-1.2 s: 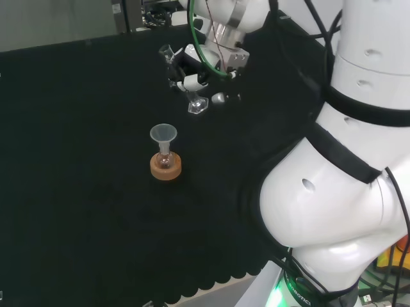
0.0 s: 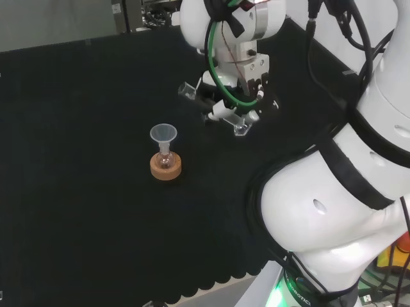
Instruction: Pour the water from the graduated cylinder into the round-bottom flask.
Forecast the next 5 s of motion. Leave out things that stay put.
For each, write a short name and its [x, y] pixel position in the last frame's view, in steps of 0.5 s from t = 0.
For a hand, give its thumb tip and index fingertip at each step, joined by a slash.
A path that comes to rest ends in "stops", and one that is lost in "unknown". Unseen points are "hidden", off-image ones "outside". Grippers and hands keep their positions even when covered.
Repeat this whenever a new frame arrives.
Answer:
clear glass graduated cylinder: [213, 108] [214, 119] [212, 126] [210, 127] [210, 127] [210, 126] [210, 124] [210, 122] [210, 120] stops
five-fingered robot hand: [211, 116]/[201, 106] [212, 128]/[201, 117] [211, 133]/[199, 123] [209, 135]/[197, 125] [207, 135]/[196, 125] [206, 135]/[195, 124] [206, 133]/[195, 123] [206, 132]/[195, 122] [206, 130]/[195, 120] stops

